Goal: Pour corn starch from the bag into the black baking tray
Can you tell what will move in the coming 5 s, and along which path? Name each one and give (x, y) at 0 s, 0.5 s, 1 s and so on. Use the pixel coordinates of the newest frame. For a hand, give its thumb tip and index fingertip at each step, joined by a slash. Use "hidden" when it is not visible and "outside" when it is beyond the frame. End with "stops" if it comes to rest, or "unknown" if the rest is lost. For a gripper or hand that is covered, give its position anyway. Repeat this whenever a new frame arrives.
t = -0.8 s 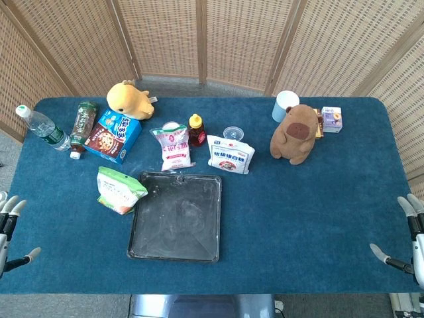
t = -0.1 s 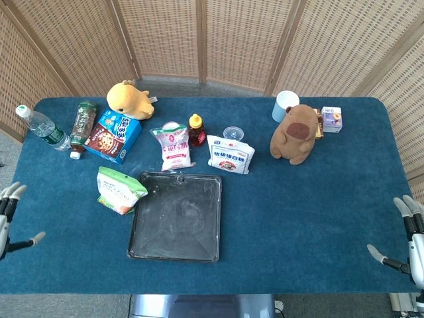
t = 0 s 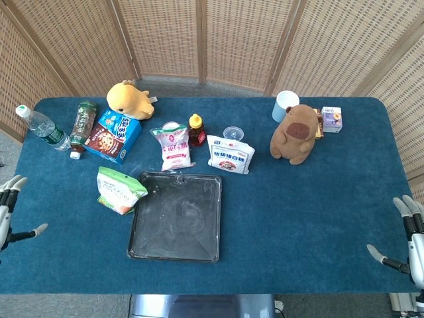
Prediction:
green and white corn starch bag: (119, 190) (119, 190) (119, 190) (119, 190) (117, 193) (115, 196) (113, 197) (121, 203) (128, 204) (133, 201) (138, 200)
left robot hand: (47, 225)/(27, 178) (76, 216)/(61, 172) (103, 209)/(92, 166) (113, 210)/(104, 175) (114, 207)/(108, 184) (110, 206)/(105, 192) (103, 202)/(99, 192) (105, 194)/(106, 187) (112, 184)/(120, 180) (117, 177)/(125, 174) (121, 174)/(119, 170)
right robot hand: (367, 245)/(394, 198) (370, 244)/(397, 197) (373, 243)/(401, 196) (374, 242)/(403, 196) stops

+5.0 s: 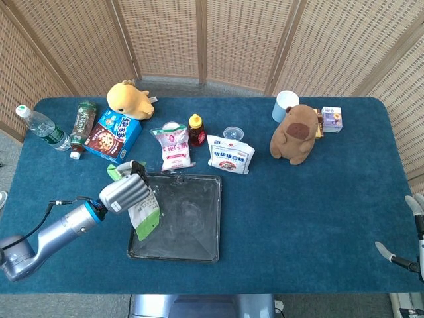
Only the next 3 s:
green and white corn starch bag: (138, 200) (137, 200) (134, 201) (122, 193) (112, 187) stops
left robot hand: (121, 174)/(119, 170) (120, 176)/(118, 171) (117, 185)/(119, 180) (108, 194)/(108, 185) (104, 197)/(100, 185) (113, 207)/(99, 172) (100, 208)/(87, 166)
right robot hand: (376, 242)/(405, 196) (374, 242)/(404, 196) (374, 243)/(403, 196) (373, 243)/(402, 197) (372, 243)/(400, 197) (370, 244)/(398, 197) (368, 244)/(396, 198)

